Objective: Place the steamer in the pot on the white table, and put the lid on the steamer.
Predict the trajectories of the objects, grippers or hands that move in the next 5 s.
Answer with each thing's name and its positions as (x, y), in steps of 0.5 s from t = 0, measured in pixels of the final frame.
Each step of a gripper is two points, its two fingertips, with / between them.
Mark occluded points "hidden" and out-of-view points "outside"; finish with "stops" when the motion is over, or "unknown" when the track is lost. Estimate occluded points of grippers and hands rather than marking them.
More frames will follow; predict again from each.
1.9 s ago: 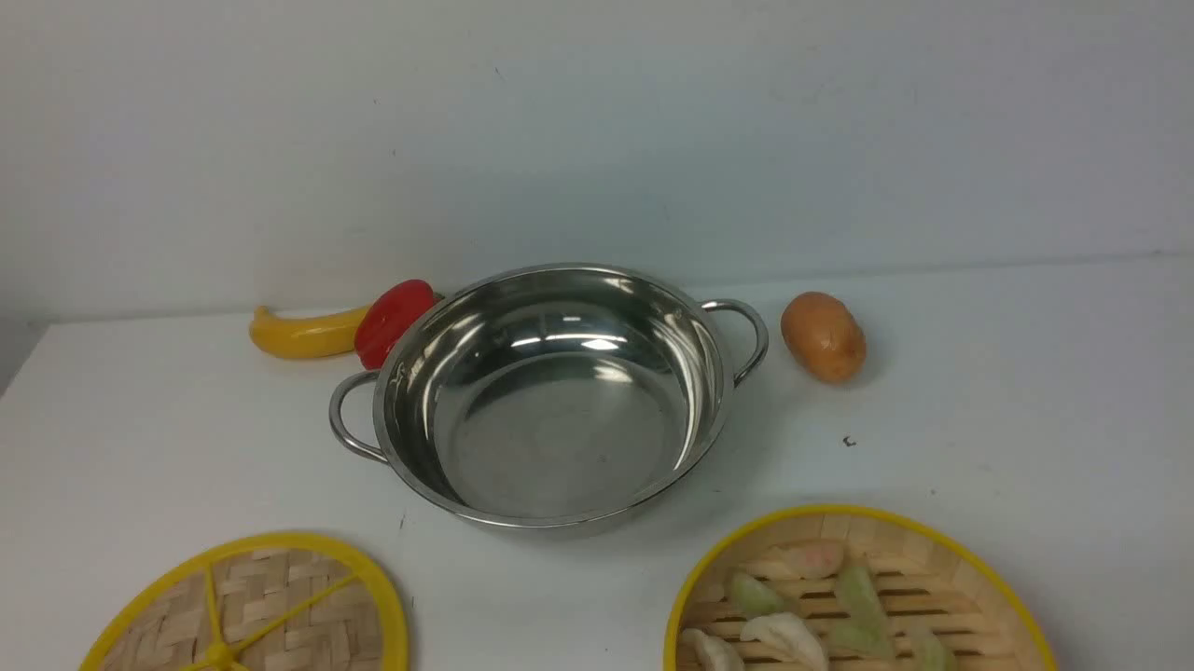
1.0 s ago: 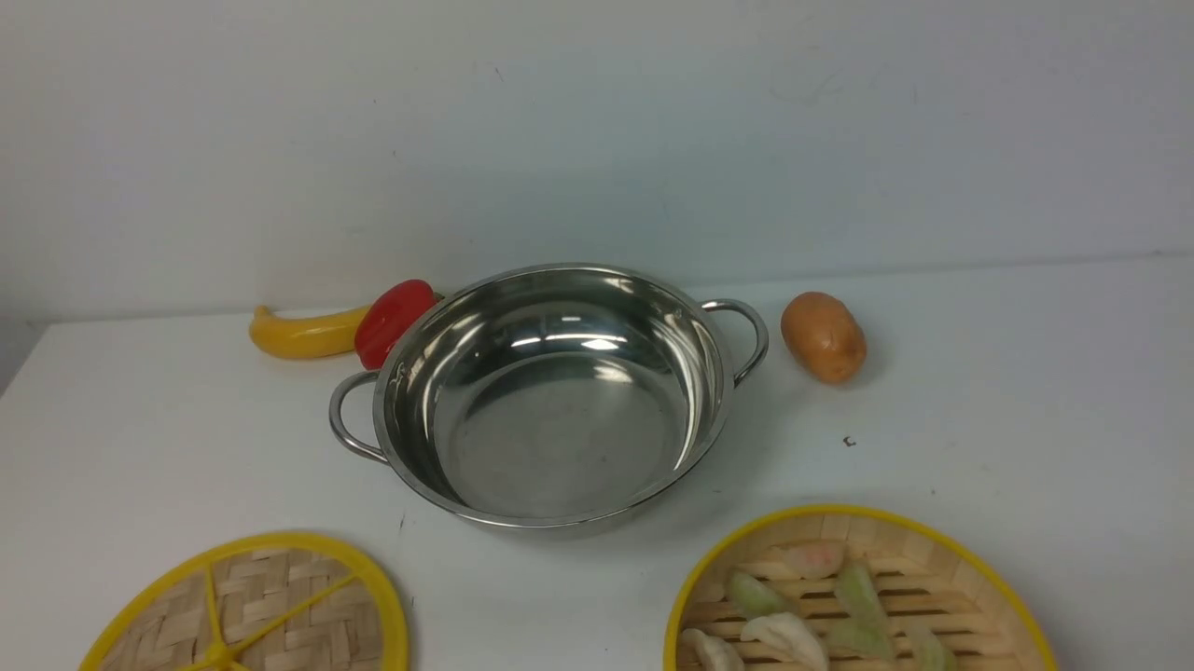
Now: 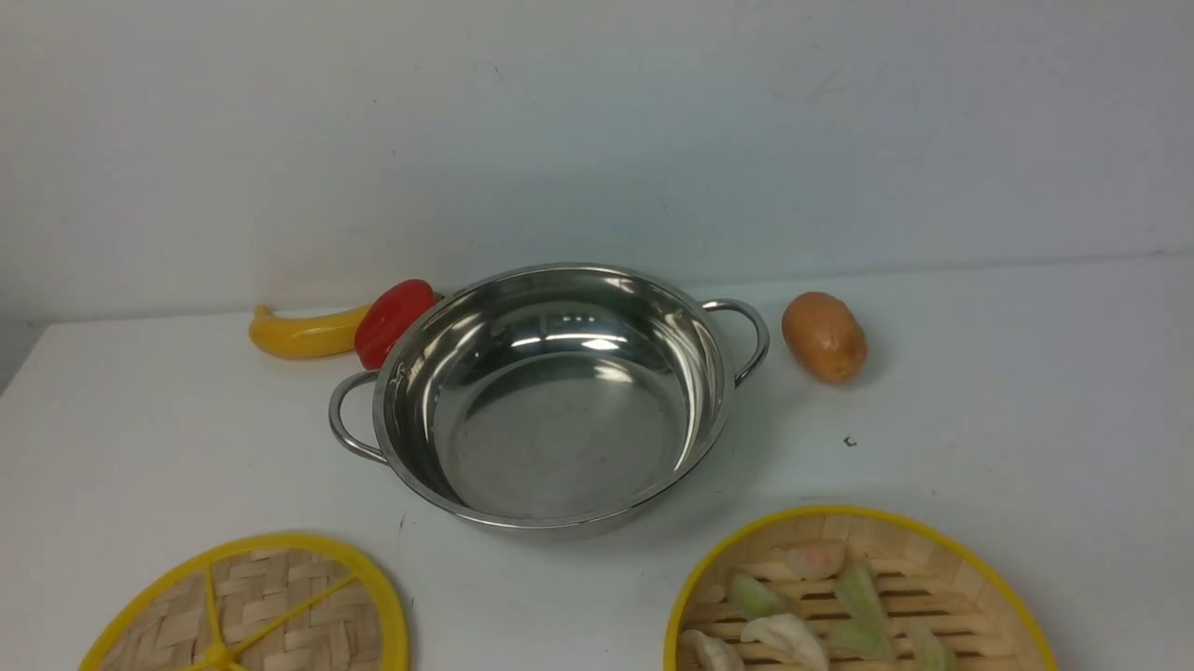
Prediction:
bamboo steamer with dumplings: (862, 656) (862, 656) (864, 656) (882, 661) (714, 401) (566, 339) (546, 367) (552, 397) stops
yellow-rimmed woven lid: (237, 660) (237, 660) (237, 660) (237, 660) (237, 660) (237, 660) (237, 660) (237, 660) (237, 660) (237, 660) (226, 414)
robot's left gripper: outside outside/(11, 666) (101, 648)/(156, 647) (119, 605)/(171, 605) (119, 604)/(171, 604) (120, 604)/(172, 604) (129, 593)/(180, 592) (131, 587)/(183, 586) (180, 575)/(226, 574) (233, 643)/(262, 642) (154, 435)/(178, 436)
robot's right gripper: outside (1175, 558)/outside (1023, 625)/(1060, 619) (1028, 656)/(1038, 654) (900, 332)/(908, 329) (653, 255)/(660, 252) (663, 335)/(668, 332) (634, 350)/(669, 336) (687, 51)/(752, 44) outside outside

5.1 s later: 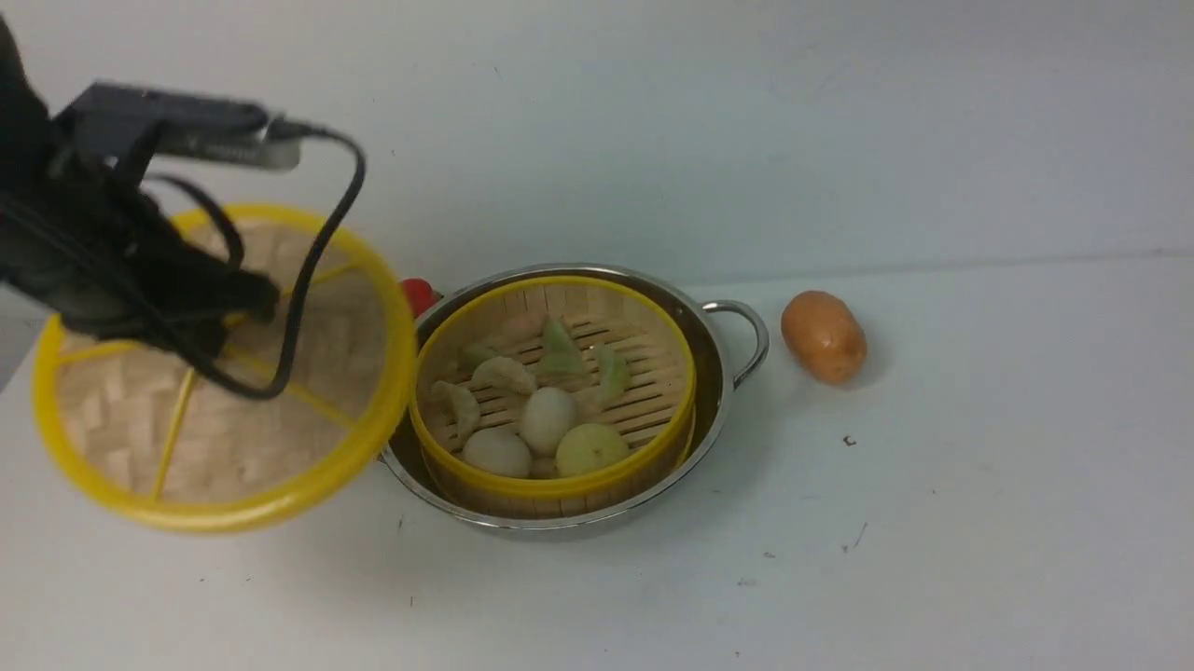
yellow-rimmed woven lid: (224, 365) (513, 335) (554, 365) (552, 373) stops
robot's left gripper: (232, 311)/(255, 312) (521, 276)/(538, 282) (563, 304)/(580, 310) (557, 311)/(573, 317) (561, 315)/(577, 321) (562, 316)/(578, 322) (488, 169)/(539, 188) (124, 150)/(124, 150) (80, 593)/(80, 593) (14, 618)/(21, 620) outside

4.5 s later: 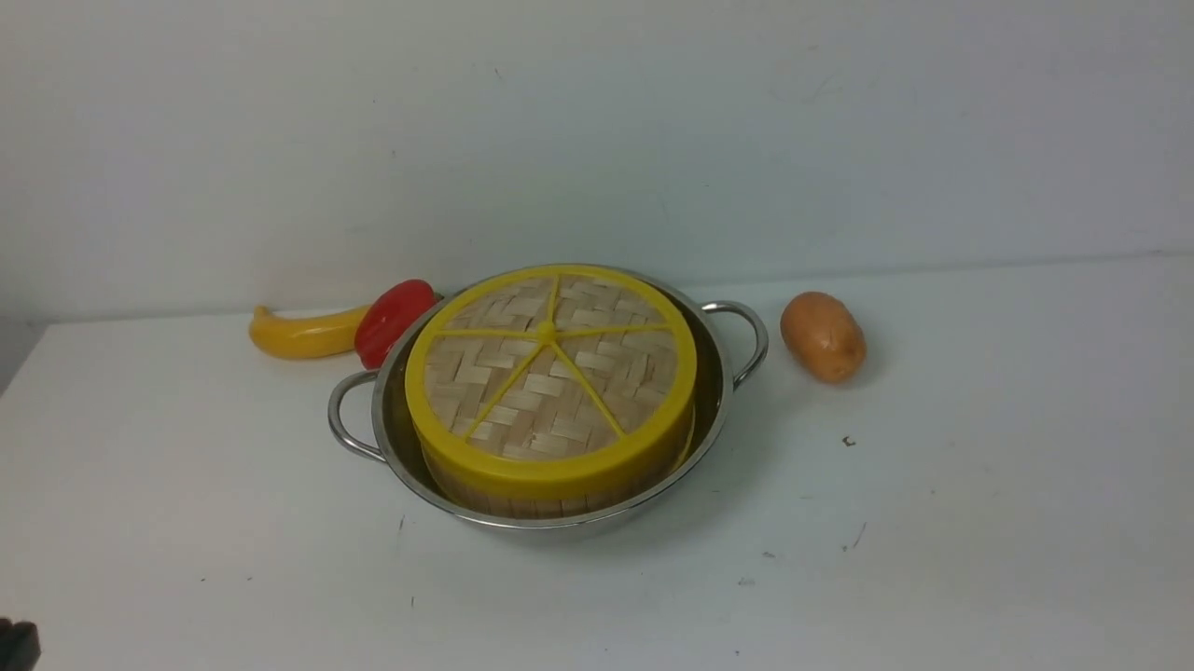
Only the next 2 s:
robot's left gripper: (14, 618)/(21, 620) outside stops

